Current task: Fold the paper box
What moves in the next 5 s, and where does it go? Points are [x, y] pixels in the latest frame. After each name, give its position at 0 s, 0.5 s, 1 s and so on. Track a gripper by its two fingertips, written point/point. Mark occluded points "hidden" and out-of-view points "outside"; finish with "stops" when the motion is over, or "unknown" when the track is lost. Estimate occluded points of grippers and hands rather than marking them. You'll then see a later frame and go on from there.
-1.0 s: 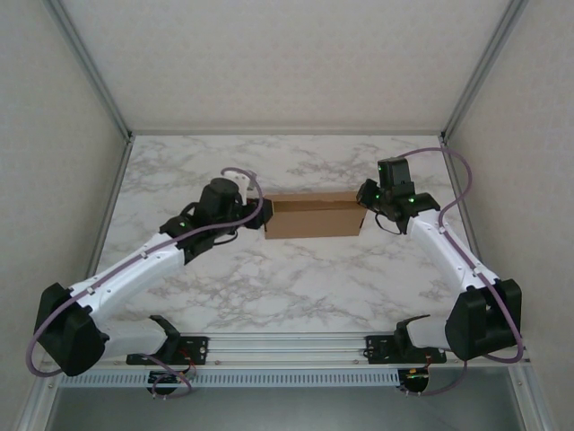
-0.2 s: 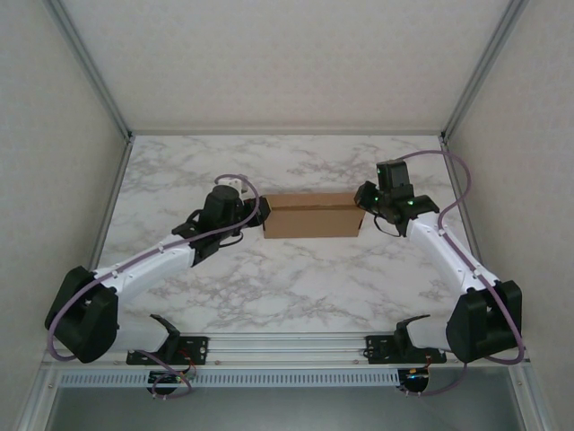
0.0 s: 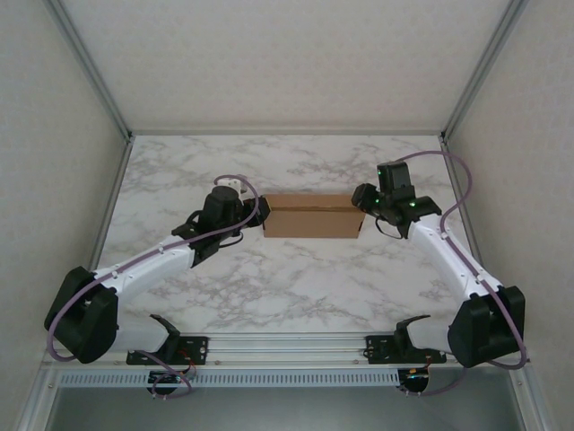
brown cardboard box: [314, 216] [314, 216] [313, 216] [312, 215] [311, 214] [298, 229] [286, 243] [286, 243] [283, 233] [283, 226] [283, 226]
robot's left gripper: [258, 205]/[265, 203] [258, 205]/[265, 203] [257, 207]/[265, 205] [258, 208]/[263, 206] [258, 204]/[263, 202] [239, 223]/[245, 222] [226, 256]/[236, 251] [229, 244]/[246, 238] [233, 238]/[246, 233] [223, 212]/[251, 205] [159, 198]/[193, 189]
robot's right gripper: [359, 197]/[370, 202] [369, 198]/[376, 203] [367, 205]/[373, 208] [367, 203]/[372, 206] [365, 202]/[368, 204] [358, 234]/[361, 236] [358, 257]/[364, 260] [344, 248]/[357, 254] [329, 232]/[335, 236] [329, 212]/[356, 222] [354, 185]/[388, 181]

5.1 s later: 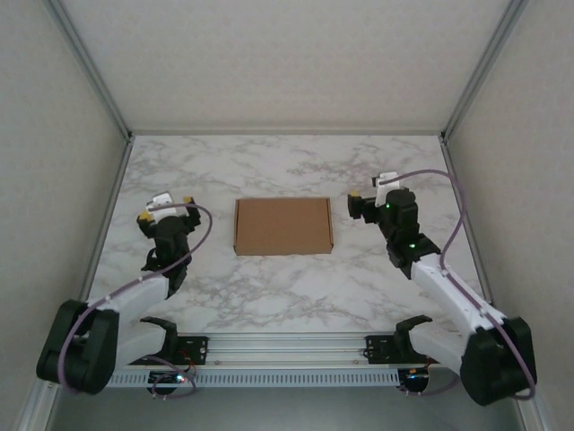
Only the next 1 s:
robot's left gripper: [150, 210]/[183, 199] [141, 219]/[172, 205] [150, 208]/[181, 200]
robot's right gripper: [356, 193]/[389, 189] [377, 214]/[406, 216] [372, 207]/[401, 208]

